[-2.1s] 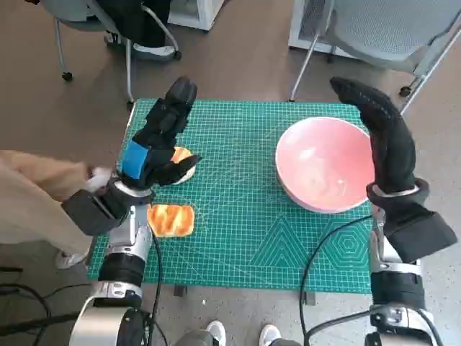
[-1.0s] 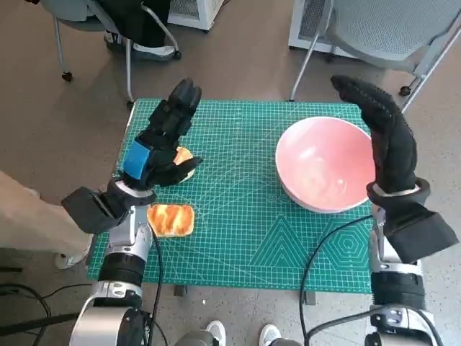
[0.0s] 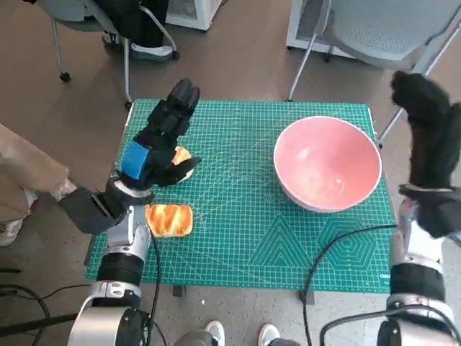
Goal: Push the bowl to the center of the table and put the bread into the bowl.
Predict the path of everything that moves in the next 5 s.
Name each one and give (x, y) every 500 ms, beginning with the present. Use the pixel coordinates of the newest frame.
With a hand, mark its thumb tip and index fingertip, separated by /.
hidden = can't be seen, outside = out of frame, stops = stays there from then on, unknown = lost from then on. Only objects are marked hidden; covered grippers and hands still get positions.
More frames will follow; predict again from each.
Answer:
pink bowl: (328, 164) (328, 164) (328, 164) (328, 164) (328, 164) (328, 164) (328, 164) (328, 164) (328, 164) (325, 165) (317, 166)
left robot hand: (200, 159)/(189, 81) (201, 160)/(189, 81) (199, 159)/(187, 81) (197, 160)/(184, 81) (197, 159)/(183, 80) (194, 159)/(182, 81) (194, 159)/(180, 81) (193, 161)/(179, 82) (192, 161)/(179, 82) (190, 162)/(177, 83) (187, 162)/(173, 83)
right robot hand: (457, 105)/(401, 74) (460, 104)/(413, 77) (460, 106)/(417, 93) (456, 107)/(416, 99) (451, 107)/(413, 99) (445, 112)/(409, 105) (440, 117)/(406, 111) (434, 120)/(401, 115) (430, 123)/(396, 120) (420, 129)/(389, 125) (409, 130)/(378, 127)

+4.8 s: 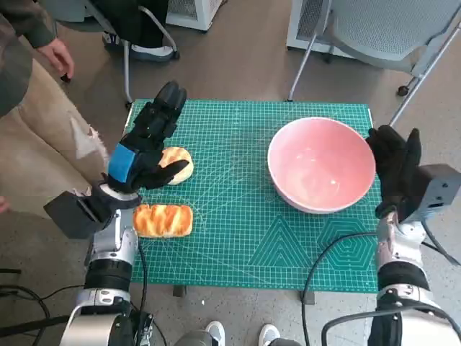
pink bowl: (321, 165) (310, 167) (297, 169) (282, 172) (271, 177) stops
left robot hand: (188, 162)/(175, 83) (185, 161)/(171, 82) (185, 161)/(169, 82) (184, 162)/(168, 83) (182, 161)/(166, 83) (182, 164)/(164, 84) (180, 163)/(161, 84) (190, 169)/(172, 91) (190, 173)/(176, 95) (175, 202)/(176, 124) (157, 238)/(175, 160)
right robot hand: (416, 130)/(384, 126) (398, 130)/(369, 128) (379, 131)/(351, 130) (358, 129)/(331, 128) (343, 128)/(317, 128) (349, 126)/(321, 126) (356, 122)/(318, 94) (349, 121)/(301, 86) (348, 121)/(300, 86) stops

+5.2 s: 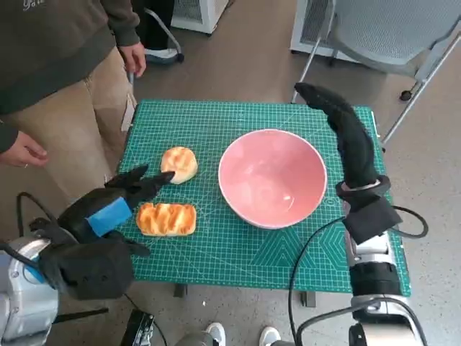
left robot hand: (150, 252)/(174, 174) (155, 262)/(184, 192) (157, 256)/(188, 193) (160, 252)/(188, 188) (161, 250)/(189, 187) (164, 246)/(189, 187) (166, 244)/(190, 189) (167, 241)/(190, 191) (168, 235)/(191, 195) (169, 233)/(190, 199) (168, 233)/(190, 199)

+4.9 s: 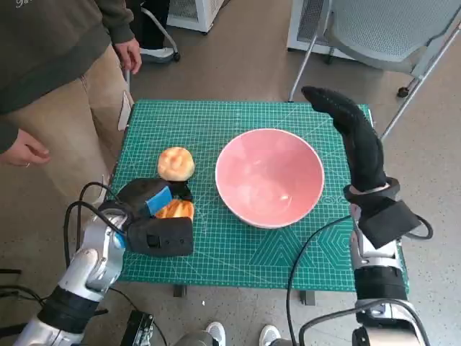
long ridged bread: (165, 214) (165, 213) (169, 184) (200, 170) (230, 155) (260, 141) (271, 145) (277, 146) (274, 146) (272, 183) (267, 190)
left robot hand: (169, 233)/(190, 199) (166, 233)/(192, 199) (170, 208)/(196, 166) (199, 194)/(227, 153) (227, 180)/(259, 140) (256, 166)/(290, 128) (270, 168)/(301, 133) (277, 167)/(305, 135) (276, 168)/(304, 127) (277, 170)/(315, 106) (253, 167)/(296, 98)
right robot hand: (354, 122)/(303, 89) (355, 122)/(304, 89) (356, 123)/(305, 90) (358, 124)/(307, 92) (359, 126)/(309, 94) (361, 128)/(310, 96) (370, 131)/(320, 98) (375, 133)/(326, 99) (372, 132)/(323, 98) (370, 131)/(321, 99) (369, 131)/(320, 98)

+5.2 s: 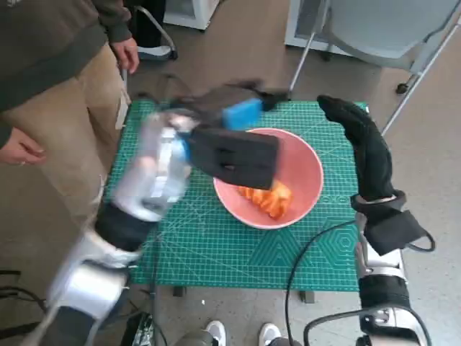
long ridged bread: (265, 192) (277, 183) stops
left robot hand: (243, 165)/(288, 95) (173, 160)/(218, 76) (158, 177)/(198, 93) (163, 185)/(198, 105) (167, 185)/(196, 112) (170, 181)/(191, 118) (174, 182)/(190, 127) (173, 186)/(186, 134) (175, 189)/(187, 138) (178, 190)/(190, 141) (180, 187)/(193, 139)
right robot hand: (368, 130)/(319, 98) (365, 127)/(316, 94) (360, 125)/(310, 94) (357, 125)/(306, 94) (358, 124)/(307, 93) (362, 123)/(311, 92) (364, 124)/(313, 93) (366, 125)/(315, 92) (367, 125)/(315, 93) (368, 127)/(316, 95) (370, 128)/(318, 97)

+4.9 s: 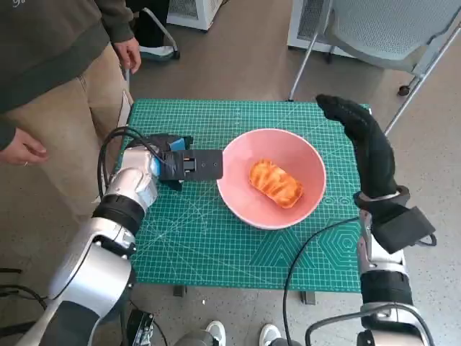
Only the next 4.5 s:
round bread bun: (176, 165) (176, 165) (177, 165) (177, 165) (176, 165) (176, 164) (176, 152) (178, 130) (181, 122) (187, 122)
left robot hand: (180, 189)/(192, 141) (180, 181)/(195, 134) (179, 182)/(197, 148) (179, 182)/(196, 152) (179, 181)/(195, 155) (178, 180)/(194, 154) (177, 170)/(193, 143) (178, 148)/(197, 122) (179, 138)/(202, 115) (182, 137)/(207, 116)
right robot hand: (369, 128)/(318, 97) (372, 129)/(320, 97) (373, 128)/(321, 95) (373, 128)/(321, 96) (373, 128)/(321, 97) (372, 128)/(320, 97) (370, 128)/(318, 97) (366, 128)/(315, 97) (362, 125)/(310, 95) (360, 125)/(308, 94)

